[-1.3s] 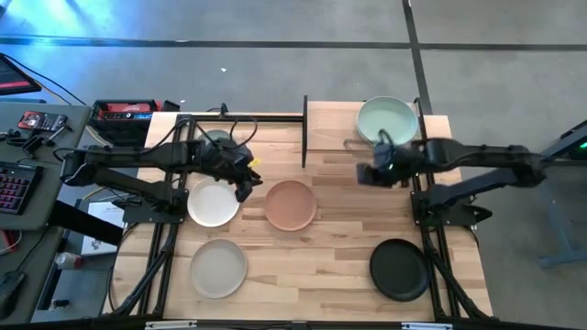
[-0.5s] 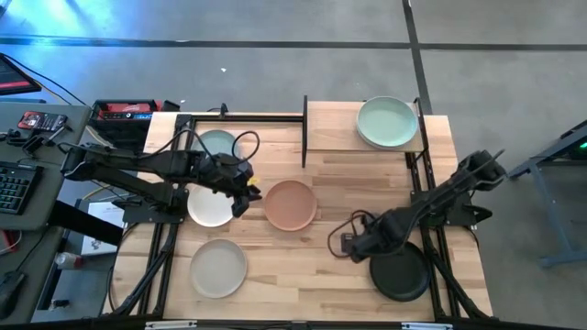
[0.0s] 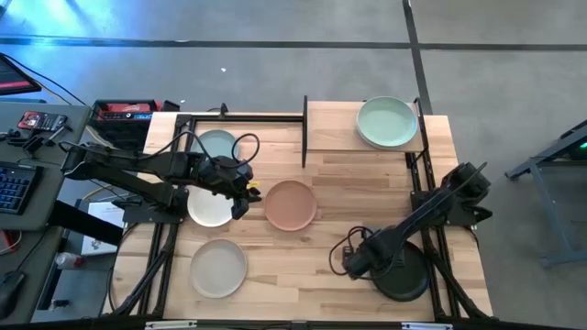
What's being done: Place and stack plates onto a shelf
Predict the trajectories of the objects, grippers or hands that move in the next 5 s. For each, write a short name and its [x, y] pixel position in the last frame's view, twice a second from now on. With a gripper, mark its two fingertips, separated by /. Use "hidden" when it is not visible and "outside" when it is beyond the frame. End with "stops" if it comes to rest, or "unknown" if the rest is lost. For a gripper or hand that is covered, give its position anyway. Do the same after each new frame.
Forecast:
black plate: [400, 270] [392, 259] [384, 249] [379, 230] [388, 173] [398, 116] [391, 103] [387, 108] [388, 111] [388, 114] [389, 116]
robot's left gripper: [260, 194]/[261, 199] [260, 194]/[261, 199] [260, 194]/[261, 199] [260, 194]/[261, 199] [260, 193]/[261, 198] [260, 182]/[262, 186] [258, 164]/[260, 168] [255, 155]/[258, 158] stops
robot's right gripper: [366, 262]/[373, 263] [369, 264]/[373, 264] [361, 261]/[361, 261] [358, 236]/[358, 236] [349, 185]/[349, 185] [375, 129]/[375, 129] [379, 120]/[379, 120] [369, 129]/[369, 129] [371, 129]/[371, 129] [372, 127]/[374, 125] [370, 131]/[375, 127]

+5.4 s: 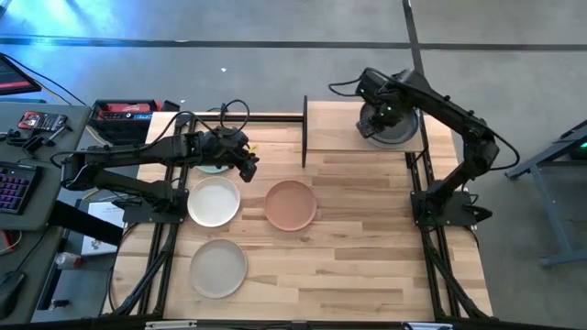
light blue plate: [216, 151] [216, 151] [216, 151] [216, 151] [216, 151] [216, 151] [216, 151] [220, 149] [238, 147] [261, 146] [281, 146]
robot's left gripper: [255, 156]/[258, 159] [255, 156]/[258, 159] [255, 156]/[258, 159] [247, 156]/[250, 159] [235, 153]/[239, 155] [231, 159]/[235, 161] [231, 162]/[235, 164] [235, 165]/[235, 165] [244, 166]/[244, 166] [261, 165]/[261, 165] [263, 169]/[263, 169]
robot's right gripper: [378, 128]/[384, 125] [386, 134]/[392, 131] [394, 133]/[400, 130] [375, 124]/[382, 122] [350, 129]/[355, 126] [350, 131]/[355, 127] [350, 131]/[355, 127] [350, 130]/[356, 127] [345, 130]/[351, 127] [329, 134]/[334, 132] [312, 133]/[317, 132]

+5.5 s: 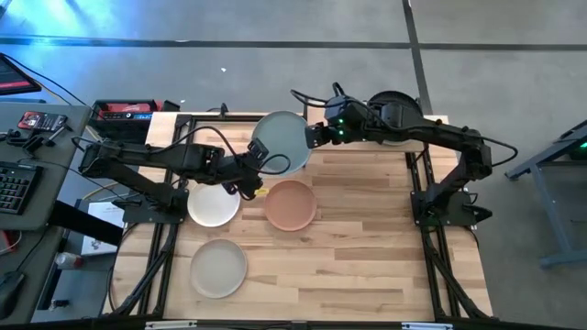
light blue plate: [283, 142] [286, 140] [288, 141] [293, 140] [309, 129] [321, 124] [332, 119] [336, 118] [335, 121] stops
robot's left gripper: [263, 163]/[263, 163] [266, 160]/[266, 160] [269, 158]/[268, 159] [271, 156]/[269, 162] [271, 149]/[271, 156] [270, 145]/[271, 153] [267, 135]/[268, 143] [265, 131]/[267, 138] [265, 131]/[267, 138] [261, 134]/[264, 142] [242, 150]/[245, 156]
robot's right gripper: [310, 133]/[316, 132] [310, 135]/[313, 135] [313, 136]/[313, 136] [318, 135]/[318, 135] [334, 118]/[334, 118] [353, 101]/[353, 101] [357, 101]/[357, 101] [355, 109]/[355, 109] [356, 108]/[356, 107] [350, 108]/[353, 107] [329, 145]/[331, 143]

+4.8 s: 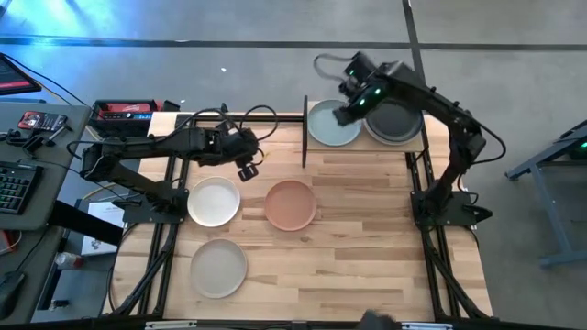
white plate: [214, 202] [214, 202] [214, 202] [214, 202] [214, 202] [215, 201] [218, 199] [230, 191] [244, 180] [264, 162] [274, 152]
robot's left gripper: [248, 144]/[251, 151] [233, 166]/[237, 171] [229, 188]/[233, 194] [227, 208]/[231, 213] [224, 217]/[227, 222] [220, 219]/[223, 224] [224, 223]/[224, 224] [224, 222]/[224, 222] [234, 205]/[234, 205] [247, 183]/[247, 183] [259, 174]/[259, 174]
robot's right gripper: [339, 125]/[342, 123] [321, 163]/[323, 161] [313, 185]/[316, 182] [313, 192]/[316, 189] [308, 192]/[311, 189] [307, 190]/[311, 188] [307, 186]/[311, 184] [307, 172]/[311, 170] [302, 155]/[308, 152] [297, 145]/[304, 142] [298, 147]/[306, 144]

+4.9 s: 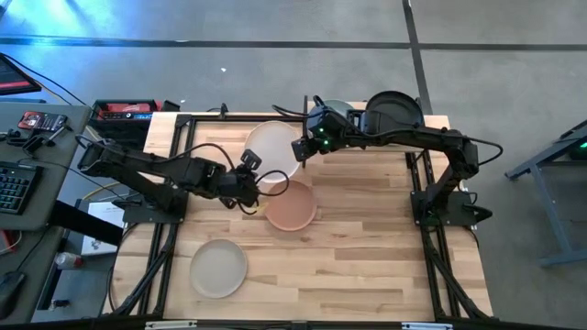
white plate: [273, 152] [278, 153] [283, 150] [291, 145] [305, 122] [332, 103] [336, 110] [336, 114] [335, 117] stops
robot's left gripper: [257, 175]/[257, 175] [262, 175]/[262, 175] [267, 171]/[266, 174] [267, 157]/[266, 162] [265, 145]/[266, 150] [260, 133]/[262, 138] [258, 128]/[260, 133] [259, 128]/[260, 133] [257, 126]/[259, 131] [254, 121]/[256, 125] [248, 136]/[250, 141]
robot's right gripper: [298, 147]/[306, 144] [303, 148]/[304, 148] [306, 148]/[306, 148] [315, 136]/[315, 136] [327, 115]/[327, 115] [352, 99]/[352, 99] [359, 105]/[359, 105] [357, 108]/[357, 108] [357, 108]/[360, 108] [356, 108]/[360, 107] [342, 134]/[346, 131]

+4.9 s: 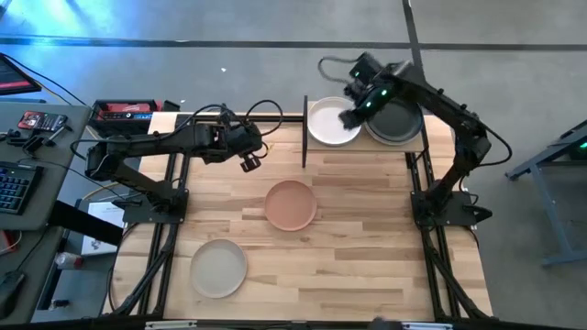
pink plate: [290, 205] [290, 205] [290, 205] [290, 205] [290, 205] [290, 205] [290, 205] [297, 201] [302, 202] [309, 189] [321, 162]
robot's left gripper: [248, 133]/[251, 137] [237, 145]/[239, 149] [232, 161]/[235, 166] [234, 166]/[237, 171] [236, 167]/[239, 171] [241, 166]/[243, 171] stops
robot's right gripper: [345, 128]/[349, 125] [324, 175]/[326, 171] [304, 209]/[304, 203] [304, 221]/[303, 214] [303, 226]/[301, 221] [303, 228]/[301, 222] [305, 228]/[304, 223] [303, 225]/[303, 224] [300, 222]/[300, 222] [304, 211]/[304, 211] [320, 158]/[320, 158]

